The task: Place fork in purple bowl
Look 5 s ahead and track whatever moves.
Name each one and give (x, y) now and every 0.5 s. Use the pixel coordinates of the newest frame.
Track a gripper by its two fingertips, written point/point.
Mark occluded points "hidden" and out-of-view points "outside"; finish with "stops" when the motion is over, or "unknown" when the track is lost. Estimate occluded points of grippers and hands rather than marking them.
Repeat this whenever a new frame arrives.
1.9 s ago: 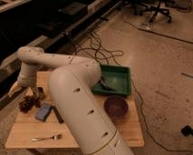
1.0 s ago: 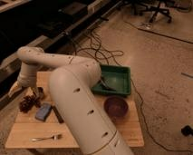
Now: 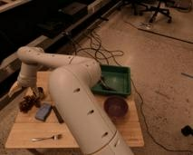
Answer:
robot's right gripper: (11, 96)/(36, 97) (11, 96)/(36, 97) (12, 96)/(36, 96) (7, 102)/(34, 95) (5, 113)/(34, 104) (5, 114)/(33, 105) (13, 118)/(41, 111) (19, 124)/(47, 118) (24, 130)/(52, 130) (24, 130)/(52, 130) (31, 125)/(57, 129)

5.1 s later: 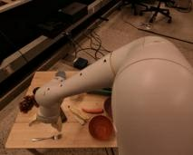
robot's right gripper: (31, 125)/(58, 129) (39, 126)/(64, 130) (45, 128)/(70, 132) (52, 127)/(74, 132) (52, 128)/(73, 133) (51, 129)/(72, 134) (50, 129)/(71, 134) (47, 129)/(68, 134) (47, 129)/(67, 133) (45, 128)/(65, 133) (41, 129)/(62, 133)

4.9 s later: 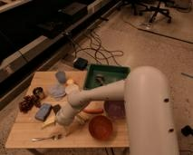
metal fork: (47, 138) (44, 139) (42, 139) (42, 139) (43, 139) (49, 133) (56, 124) (65, 122) (78, 120) (81, 128) (81, 132)
robot's right gripper: (42, 129)/(63, 133) (41, 131)/(59, 134) (50, 134)/(56, 135) (55, 134)/(56, 135) (53, 132)/(54, 132) (57, 125)/(59, 126) (66, 118)/(67, 119) (74, 118)/(76, 118) (84, 114)/(86, 115) (85, 112)/(86, 113) (86, 112)/(87, 112)

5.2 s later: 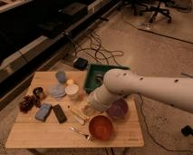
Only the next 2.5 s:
robot's right gripper: (85, 111)/(88, 113) (79, 108)/(94, 116) (72, 104)/(96, 110) (65, 101)/(89, 101) (64, 100)/(88, 99) (62, 109)/(87, 103)

